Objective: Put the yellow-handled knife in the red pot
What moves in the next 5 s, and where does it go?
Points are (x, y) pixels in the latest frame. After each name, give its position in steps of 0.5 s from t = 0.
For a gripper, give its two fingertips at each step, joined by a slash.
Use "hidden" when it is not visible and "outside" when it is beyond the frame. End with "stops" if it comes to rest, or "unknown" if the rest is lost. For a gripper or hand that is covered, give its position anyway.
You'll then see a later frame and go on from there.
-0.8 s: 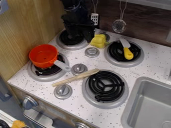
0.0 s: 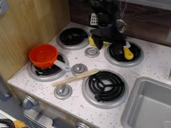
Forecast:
yellow-handled knife: (127, 49) (127, 49) (127, 49) (127, 49) (129, 49) (121, 51) (104, 50) (77, 43) (57, 42) (48, 47) (47, 48)
black robot gripper: (99, 49)/(118, 53) (113, 48)/(132, 51) (116, 52)/(135, 54) (119, 55)/(136, 57) (122, 55)/(134, 56) (113, 58)/(125, 59) (94, 58)/(106, 59) (66, 50)/(77, 52) (46, 47)/(57, 50) (37, 53)/(47, 55) (36, 53)/(45, 56)

